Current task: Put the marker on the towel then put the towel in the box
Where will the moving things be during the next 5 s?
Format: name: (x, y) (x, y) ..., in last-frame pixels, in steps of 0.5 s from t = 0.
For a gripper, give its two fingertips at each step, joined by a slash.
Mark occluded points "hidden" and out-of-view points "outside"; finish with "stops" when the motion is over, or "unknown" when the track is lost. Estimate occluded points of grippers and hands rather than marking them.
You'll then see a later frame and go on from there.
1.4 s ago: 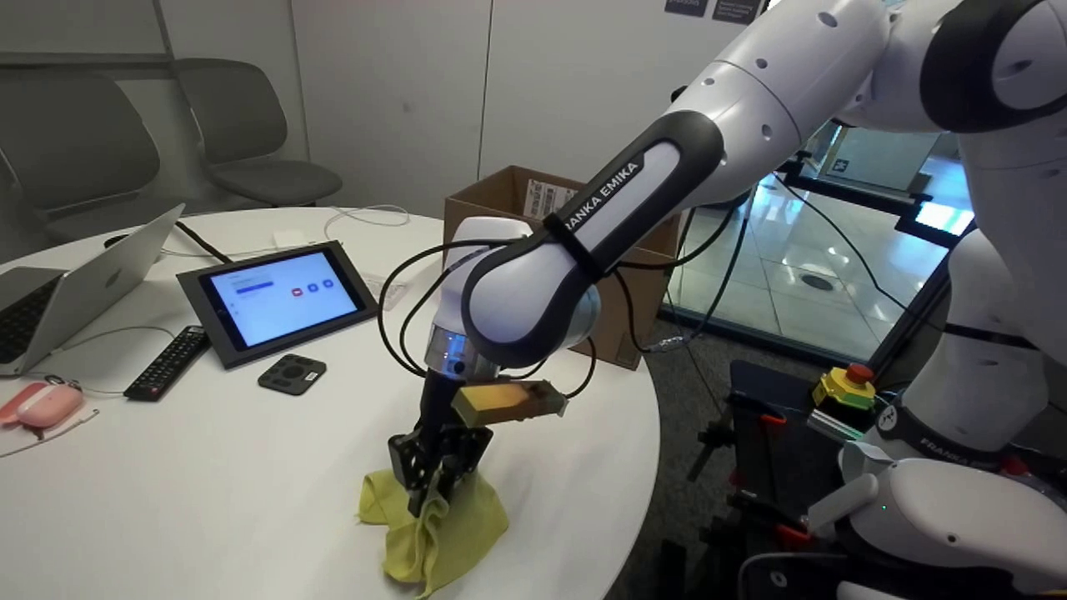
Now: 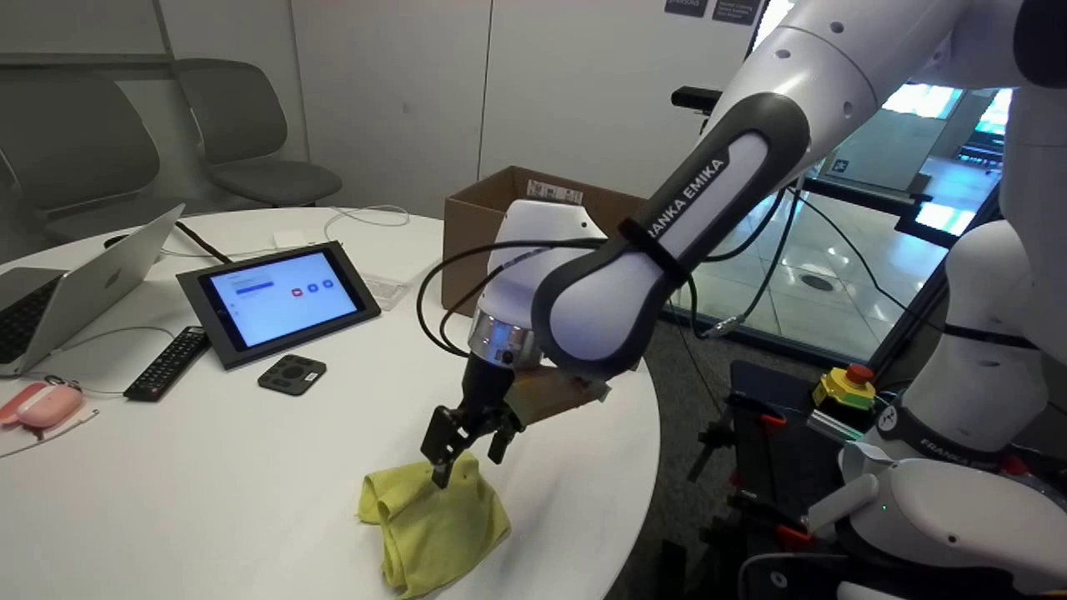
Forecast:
yellow-green towel: (435, 523) (435, 523) (434, 523) (432, 521) (432, 517) (437, 516) (439, 496) (438, 443) (450, 353) (483, 268) (517, 220)
gripper: (491, 459)/(440, 482) (509, 468)/(464, 501) (493, 476)/(450, 514) (469, 471)/(430, 512) (470, 478)/(437, 524) (471, 489)/(448, 527) (466, 495)/(460, 505) (461, 445)/(460, 446) (467, 359)/(466, 360) (496, 277)/(495, 278) (530, 225)/(529, 225)

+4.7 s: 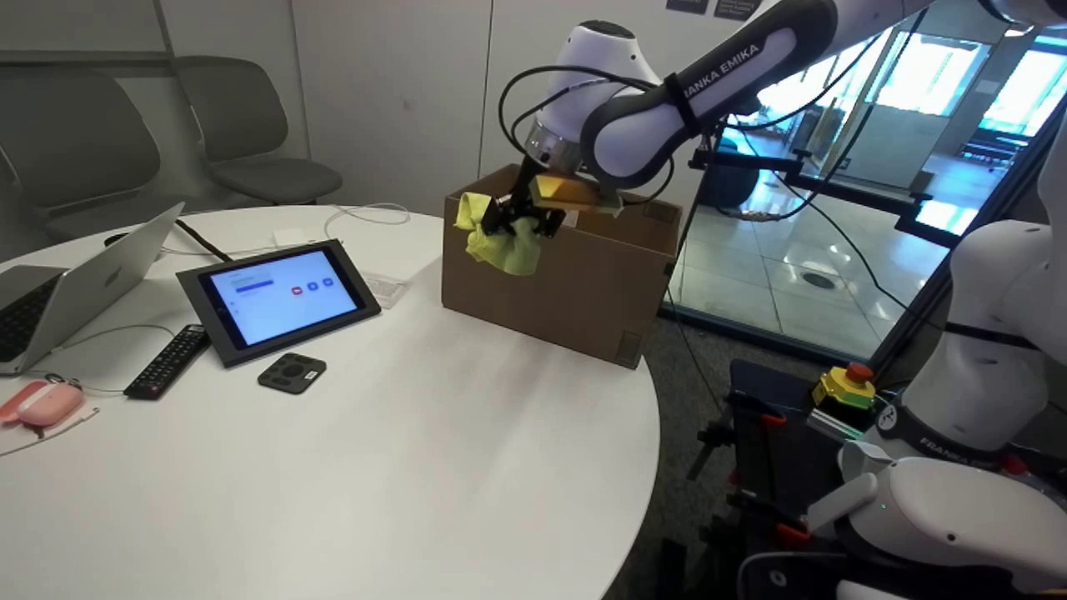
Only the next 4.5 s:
yellow-green towel: (500, 232) (531, 211) (560, 197) (576, 209) (579, 228) (582, 235) hidden hidden hidden hidden
gripper: (512, 248)/(511, 248) (543, 213)/(542, 212) (571, 200)/(570, 199) (588, 220)/(587, 219) (587, 241)/(585, 239) (595, 245)/(576, 231) (595, 235)/(563, 214) (587, 198)/(546, 178) (598, 172)/(547, 156) (645, 173)/(599, 166)

